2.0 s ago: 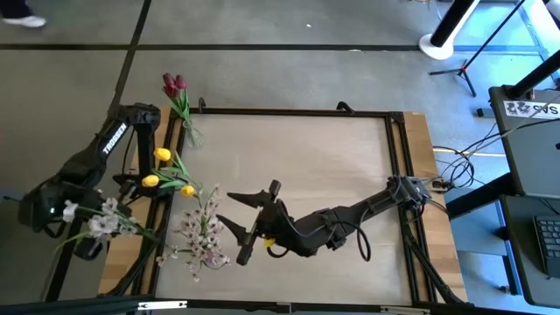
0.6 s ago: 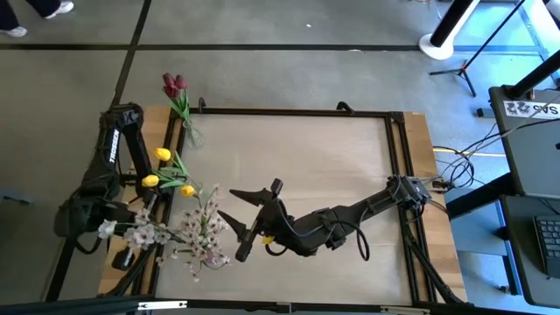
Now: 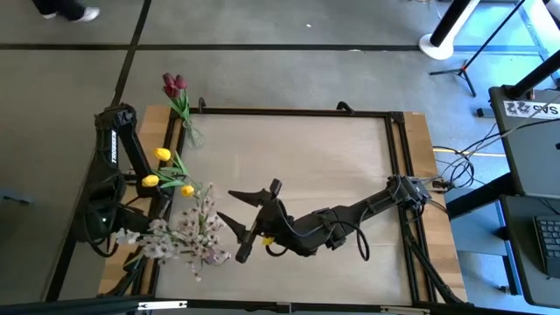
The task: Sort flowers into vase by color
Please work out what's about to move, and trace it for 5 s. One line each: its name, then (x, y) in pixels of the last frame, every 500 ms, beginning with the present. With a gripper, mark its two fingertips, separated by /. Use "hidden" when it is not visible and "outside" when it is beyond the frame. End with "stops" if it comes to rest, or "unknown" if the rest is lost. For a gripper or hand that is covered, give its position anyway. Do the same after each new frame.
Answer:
white blossom branch: (164, 241) (170, 241) (176, 241) (178, 240) (176, 238) (175, 234) (173, 234) (166, 246) (157, 253) (156, 250) (154, 247)
pink vase with white blossoms: (200, 235) (197, 233) (193, 230) (189, 228) (186, 228) (185, 225) (182, 225) (179, 233) stops
robot's left gripper: (183, 245)/(183, 245) (192, 248)/(191, 249) (193, 250)/(193, 251) (194, 247)/(192, 249) (187, 244)/(184, 249) (185, 243)/(185, 243) (181, 246)/(181, 246) (172, 254)/(166, 262) (169, 253)/(159, 264) (165, 235)/(157, 247) (156, 239)/(153, 242)

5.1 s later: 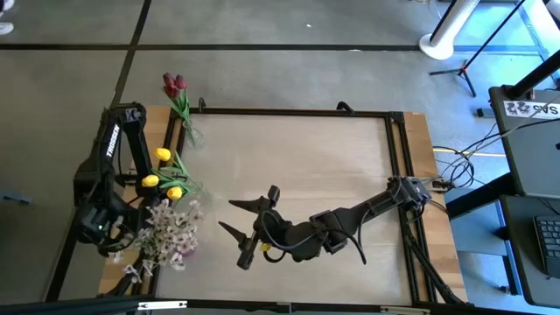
robot's left gripper: (151, 241)/(151, 242) (136, 230)/(136, 230) (147, 193)/(147, 193) (163, 134)/(163, 134) (167, 144)/(167, 144) (157, 160)/(157, 160) (75, 206)/(75, 206) (45, 244)/(45, 244) (123, 246)/(123, 246) (169, 164)/(169, 164) (131, 115)/(131, 115)
robot's right gripper: (219, 221)/(230, 201) (218, 225)/(227, 205) (217, 227)/(226, 207) (213, 215)/(222, 196) (208, 205)/(217, 187) (209, 208)/(217, 189) (209, 210)/(217, 191) (209, 211)/(217, 193) (209, 216)/(216, 198) (213, 243)/(218, 223) (213, 244)/(219, 224)

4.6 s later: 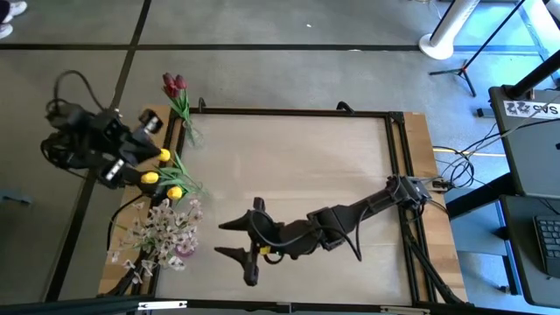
robot's left gripper: (162, 154)/(162, 154) (128, 114)/(128, 114) (140, 101)/(140, 101) (155, 102)/(155, 102) (157, 107)/(157, 107) (160, 115)/(160, 115) (166, 119)/(166, 119) (175, 127)/(175, 127) (178, 130)/(178, 130) (179, 131)/(179, 131) (187, 136)/(187, 136)
robot's right gripper: (214, 246)/(219, 225) (213, 244)/(219, 223) (214, 242)/(219, 222) (215, 243)/(221, 223) (215, 243)/(221, 223) (215, 243)/(221, 223) (215, 244)/(221, 225) (215, 247)/(221, 228) (217, 253)/(222, 233) (217, 253)/(222, 233) (210, 231)/(211, 228)

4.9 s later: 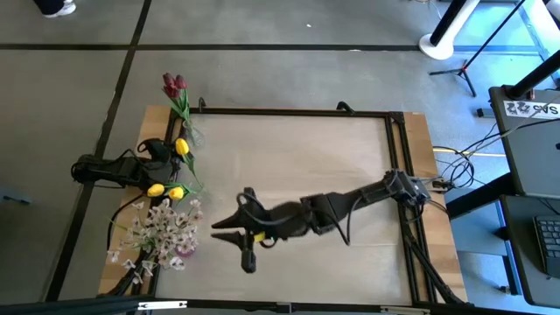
robot's right gripper: (212, 238)/(213, 229) (202, 209)/(202, 209) (221, 184)/(221, 184) (282, 165)/(282, 164) (326, 183)/(326, 183) (339, 189)/(339, 189) (345, 195)/(345, 195) stops

